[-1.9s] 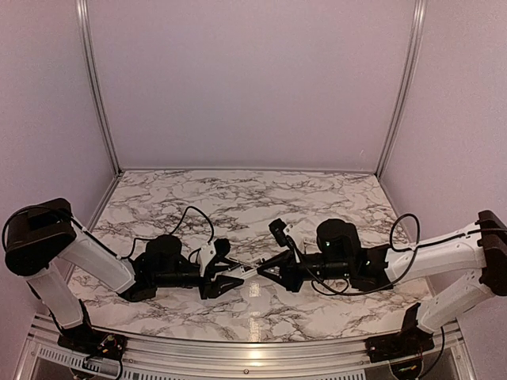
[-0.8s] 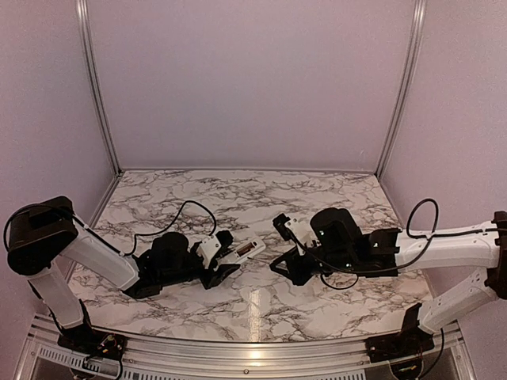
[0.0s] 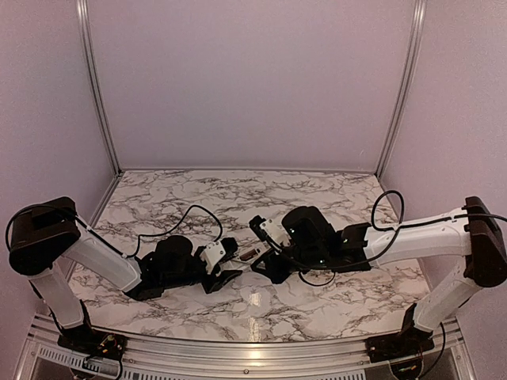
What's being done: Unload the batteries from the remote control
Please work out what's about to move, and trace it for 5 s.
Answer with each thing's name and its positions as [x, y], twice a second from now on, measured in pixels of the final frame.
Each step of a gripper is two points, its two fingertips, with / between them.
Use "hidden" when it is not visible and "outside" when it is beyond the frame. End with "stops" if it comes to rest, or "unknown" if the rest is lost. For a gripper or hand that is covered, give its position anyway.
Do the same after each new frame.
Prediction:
white remote control: [244, 258] [242, 257] [242, 257] [246, 262] [242, 261] [238, 265] [242, 272] [242, 277] stops
small black battery: [249, 256] [246, 256] [247, 255] [251, 260] [248, 258] [244, 261] [247, 272] [247, 277] stops
thin clear-handled screwdriver: [250, 264] [248, 261] [251, 254] [263, 243] [265, 240] [262, 242] [264, 248] [265, 254] [259, 260] stops
robot's left gripper: [232, 257]/[241, 272] [230, 256]/[239, 271] [231, 255]/[239, 270] [234, 260]/[242, 275] [230, 257]/[238, 272] [225, 256]/[234, 272] [231, 267]/[237, 285] stops
robot's right gripper: [252, 267]/[254, 266] [250, 262]/[253, 261] [251, 256]/[253, 255] [265, 238]/[268, 237] [267, 237]/[270, 236] [258, 243]/[261, 241] [264, 250]/[266, 248] [266, 256]/[268, 254] [260, 262]/[262, 260] stops

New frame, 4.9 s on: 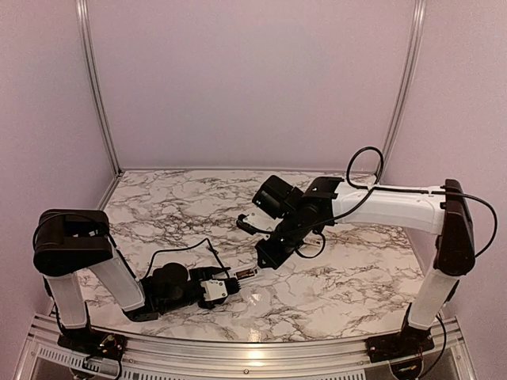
small black battery: [246, 275] [244, 275] [242, 277] [241, 277] [240, 277] [242, 281] [258, 303] stops
thin clear-handled screwdriver: [258, 264] [256, 262] [256, 261] [254, 260] [252, 260] [250, 260] [251, 260] [253, 259] [256, 254] [263, 224] [268, 215]
robot's right gripper: [260, 265]/[263, 263] [256, 264]/[258, 262] [257, 262]/[260, 260] [254, 262]/[256, 261] [251, 261]/[253, 259] [250, 261]/[253, 260] [250, 261]/[253, 260] [251, 260]/[253, 259] [256, 255]/[259, 254] [267, 228]/[270, 227] [271, 218]/[273, 217]

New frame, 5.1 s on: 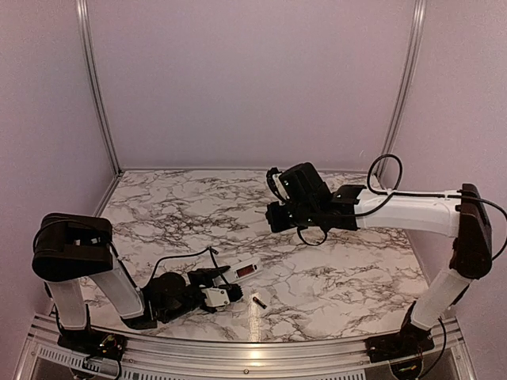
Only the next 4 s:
thin clear-handled screwdriver: [269, 215] [259, 228] [264, 235] [269, 241] stops
robot's left gripper: [229, 268]/[235, 285] [233, 271]/[239, 290] [234, 273]/[239, 292] [233, 273]/[238, 292] [231, 270]/[236, 288] [234, 270]/[238, 288] [233, 262]/[240, 294] [220, 242]/[238, 271] [175, 211]/[207, 219]
robot's right gripper: [268, 215]/[271, 215] [260, 226]/[263, 225] [262, 232]/[265, 231] [267, 245]/[273, 243] [265, 229]/[276, 226] [280, 225]/[298, 221] [287, 217]/[313, 213] [296, 213]/[327, 210] [304, 210]/[336, 205]

